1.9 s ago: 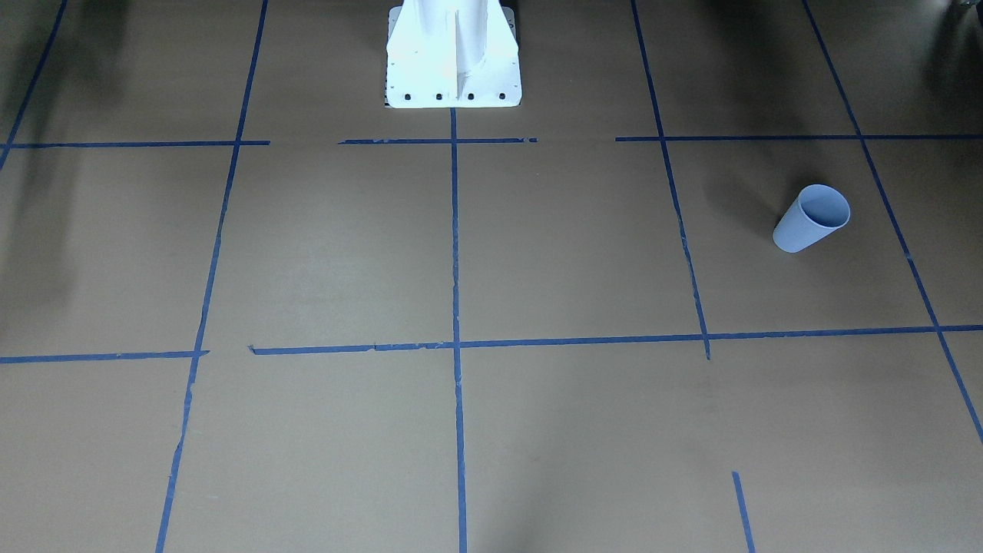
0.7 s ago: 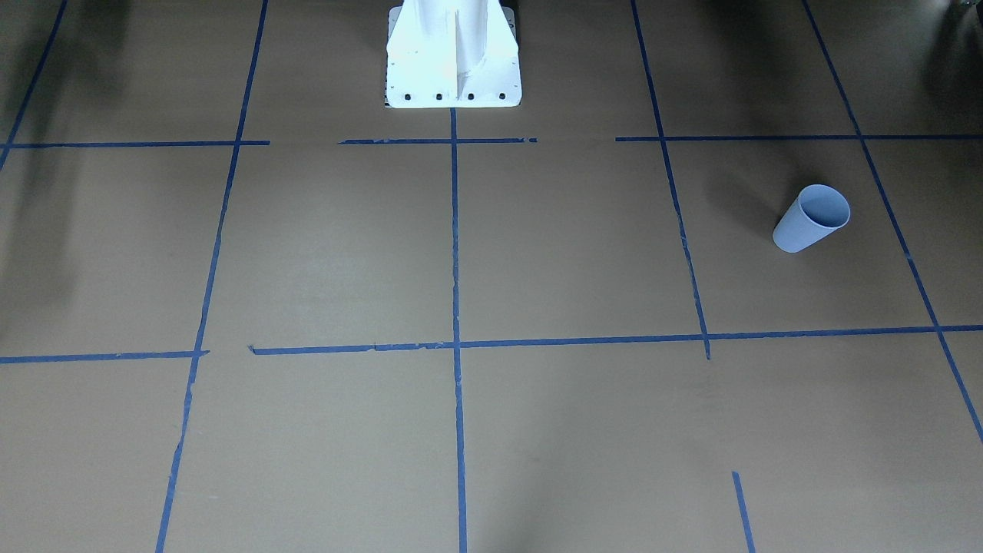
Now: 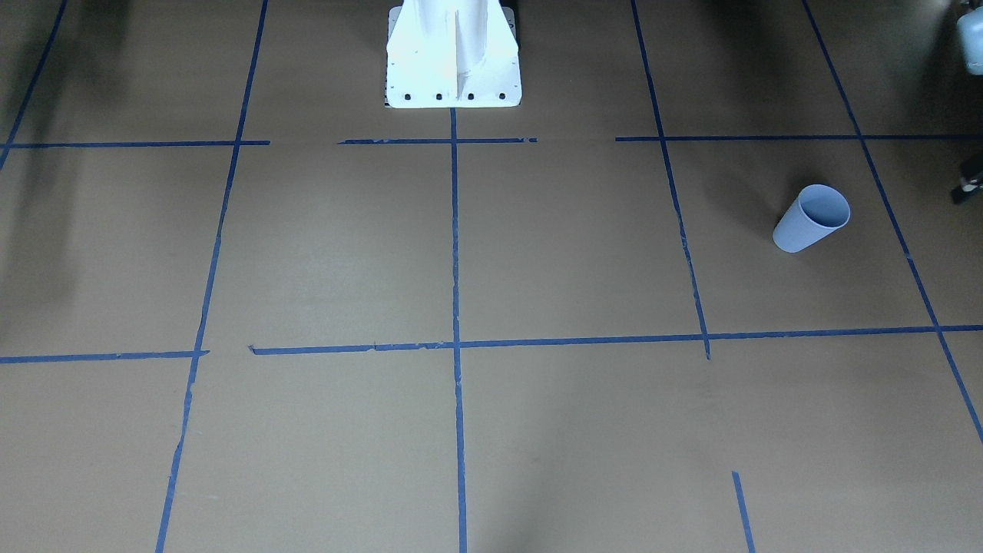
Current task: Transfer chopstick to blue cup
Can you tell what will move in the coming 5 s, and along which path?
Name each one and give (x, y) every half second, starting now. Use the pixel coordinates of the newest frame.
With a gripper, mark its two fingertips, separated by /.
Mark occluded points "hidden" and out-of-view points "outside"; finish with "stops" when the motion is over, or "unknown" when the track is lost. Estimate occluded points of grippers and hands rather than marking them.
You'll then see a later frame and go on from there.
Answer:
blue cup: (811, 218) (811, 218) (811, 218) (808, 219) (804, 219) (800, 220) (713, 224) (602, 230) (492, 235) (464, 237) (465, 237)
right gripper: (955, 200)/(981, 204) (899, 200)/(938, 206) (842, 201)/(894, 207) (826, 206)/(867, 211) (820, 211)/(845, 217) (814, 217)/(824, 222) (724, 221)/(731, 225) (611, 224)/(619, 229) (497, 228)/(506, 233) (496, 221)/(514, 225) (532, 209)/(562, 214)

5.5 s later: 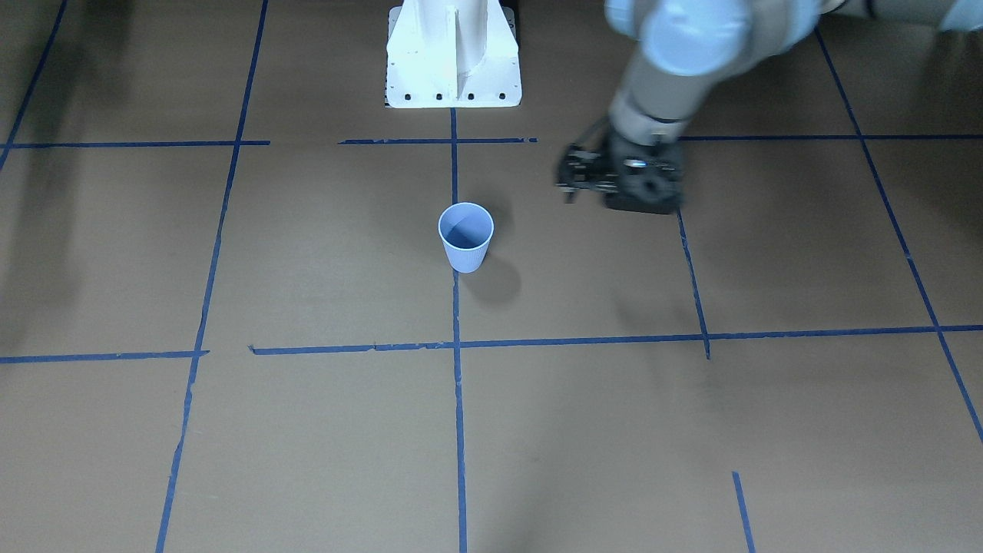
right gripper: (568, 198)/(610, 203) (776, 203)/(804, 208) (968, 207)/(981, 212) outside outside outside outside outside outside outside outside

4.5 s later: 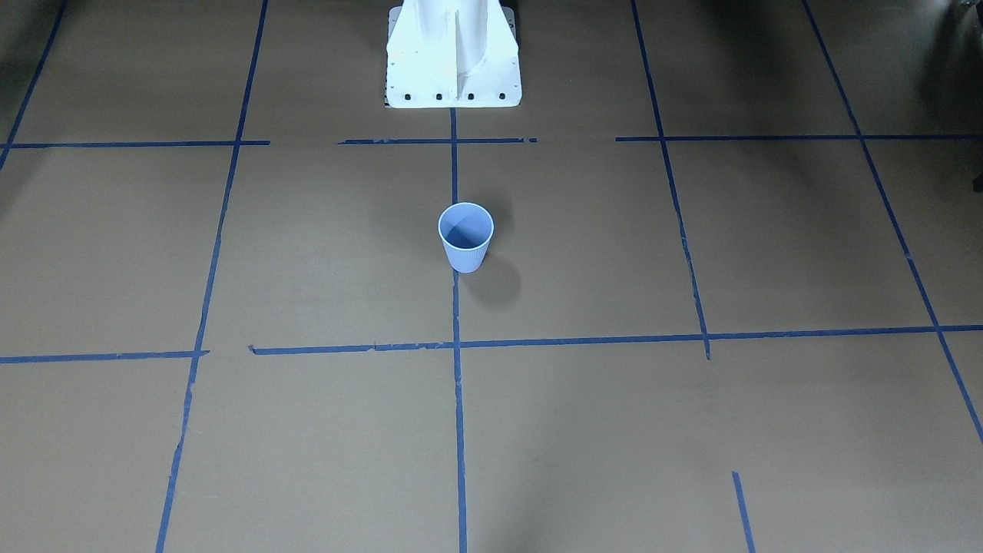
pink chopstick: hidden hidden hidden hidden hidden (15, 241) (215, 210) (353, 197) (399, 211) (445, 225) (448, 231)
left gripper: outside outside outside outside outside outside outside (320, 204)/(332, 205) (371, 217)/(382, 220) (422, 231)/(432, 234) (425, 236)/(436, 239)

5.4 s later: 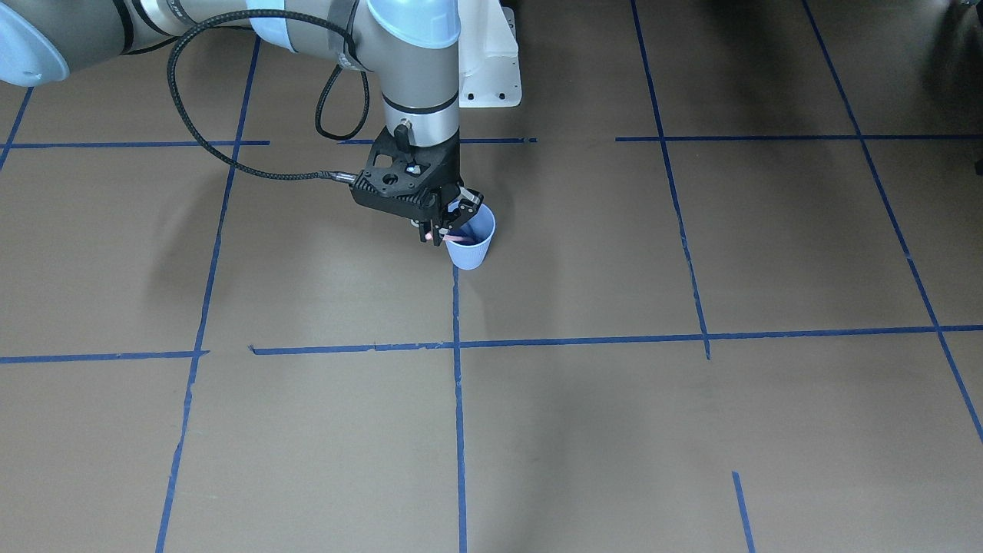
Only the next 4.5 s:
left gripper: (424, 240)/(436, 243) (403, 241)/(447, 252) (251, 265)/(314, 269) (84, 292)/(165, 285) (0, 292)/(61, 286) outside outside outside outside outside

